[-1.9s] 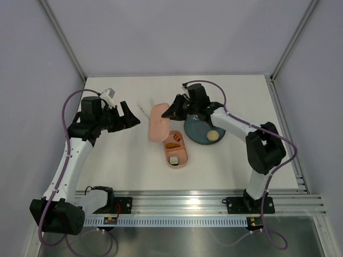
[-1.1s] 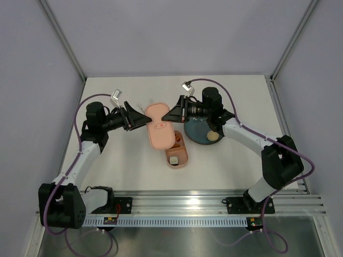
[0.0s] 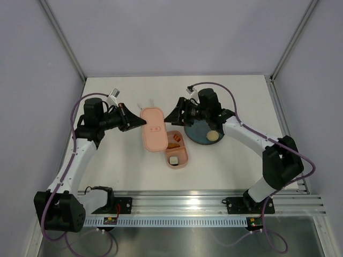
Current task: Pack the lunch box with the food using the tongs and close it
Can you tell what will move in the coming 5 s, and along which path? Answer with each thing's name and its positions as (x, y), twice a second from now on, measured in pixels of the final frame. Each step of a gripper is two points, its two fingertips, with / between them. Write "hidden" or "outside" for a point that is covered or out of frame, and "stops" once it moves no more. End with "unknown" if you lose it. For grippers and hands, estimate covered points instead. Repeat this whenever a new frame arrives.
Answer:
pink lid with strawberry pattern: (154, 129) (146, 129) (141, 133) (139, 135) (139, 136) (148, 134) (177, 124) (174, 135) (173, 138) (176, 139) (176, 140)
robot's left gripper: (145, 122)/(145, 121) (137, 123)/(138, 123) (133, 124)/(133, 124) (131, 129)/(131, 128) (131, 127)/(131, 127) (128, 127)/(143, 117) (128, 122)/(143, 113) (131, 124)/(145, 116) (132, 125)/(145, 117) stops
robot's right gripper: (165, 120)/(172, 123) (161, 137)/(173, 133) (144, 143)/(157, 135) (131, 150)/(141, 141) (139, 143)/(139, 143) (147, 141)/(147, 141) (186, 130)/(186, 130) (182, 138)/(182, 138) (182, 141)/(182, 141) stops

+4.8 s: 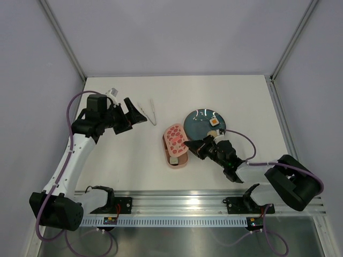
pink lid with strawberry pattern: (176, 140) (175, 140) (174, 142) (173, 144) (173, 144) (172, 144) (172, 144) (173, 144) (173, 146) (171, 146) (170, 146)
robot's left gripper: (132, 126)/(146, 119) (132, 126)/(146, 118) (132, 126)/(146, 118) (133, 127)/(146, 119) (133, 129)/(147, 121) (151, 142)/(156, 139) (152, 139)/(152, 139) (156, 135)/(156, 135) (159, 133)/(159, 133) (159, 131)/(159, 131) (156, 133)/(157, 133)
robot's right gripper: (185, 143)/(185, 143) (184, 143)/(184, 143) (184, 144)/(184, 144) (183, 148)/(183, 148) (184, 148)/(184, 148) (183, 150)/(183, 150) (183, 150)/(183, 150) (184, 150)/(184, 150) (184, 151)/(185, 154) (188, 143)/(192, 146) (199, 150)/(207, 153)

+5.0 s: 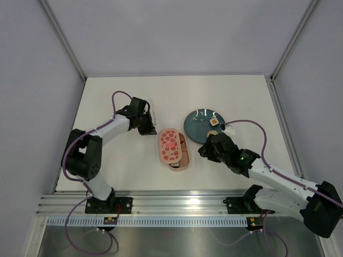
robot's left gripper: (156, 133)/(156, 133) (156, 137)/(156, 137) (161, 138)/(162, 138) (163, 139)/(163, 139) (158, 139)/(158, 139) (159, 143)/(159, 143) (162, 144)/(163, 144) (164, 146)/(164, 146) (164, 144)/(164, 144) (161, 144)/(161, 144) (161, 118)/(161, 118)
robot's right gripper: (199, 150)/(207, 153) (192, 146)/(200, 148) (186, 146)/(195, 148) (183, 146)/(192, 148) (183, 144)/(192, 146) (193, 144)/(193, 144) (189, 143)/(189, 143) (188, 144)/(188, 144) (188, 144)/(188, 144) (190, 143)/(190, 143) (193, 136)/(193, 136)

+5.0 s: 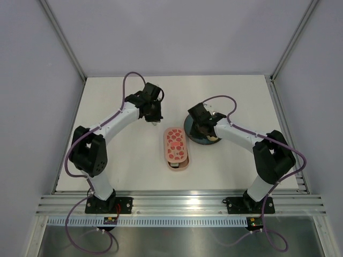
robot's left gripper: (160, 121)/(160, 121) (169, 119)/(169, 119) (173, 128)/(173, 128) (172, 130)/(172, 130) (170, 132)/(170, 132) (163, 117)/(163, 117) (165, 139)/(165, 139) (166, 141)/(166, 141) (158, 127)/(158, 127) (157, 131)/(157, 131) (161, 132)/(161, 132)
robot's right gripper: (193, 136)/(193, 136) (201, 140)/(201, 140) (190, 158)/(190, 158) (184, 178)/(184, 178) (181, 176)/(181, 176) (187, 155)/(187, 155) (182, 153)/(182, 153) (179, 154)/(179, 154) (181, 136)/(181, 136) (180, 137)/(180, 137) (177, 137)/(177, 137)

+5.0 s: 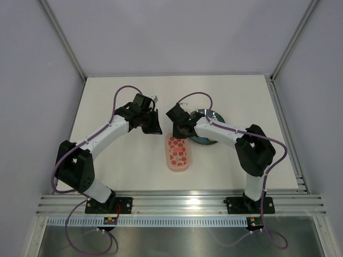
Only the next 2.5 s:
robot's left gripper: (162, 133)/(162, 133) (168, 138)/(168, 138) (167, 148)/(167, 148) (161, 137)/(161, 137) (151, 130)/(154, 130) (127, 106)/(147, 105)
robot's right gripper: (177, 137)/(177, 137) (180, 136)/(180, 136) (178, 157)/(178, 157) (181, 163)/(181, 163) (183, 144)/(194, 144) (226, 110)/(248, 118)

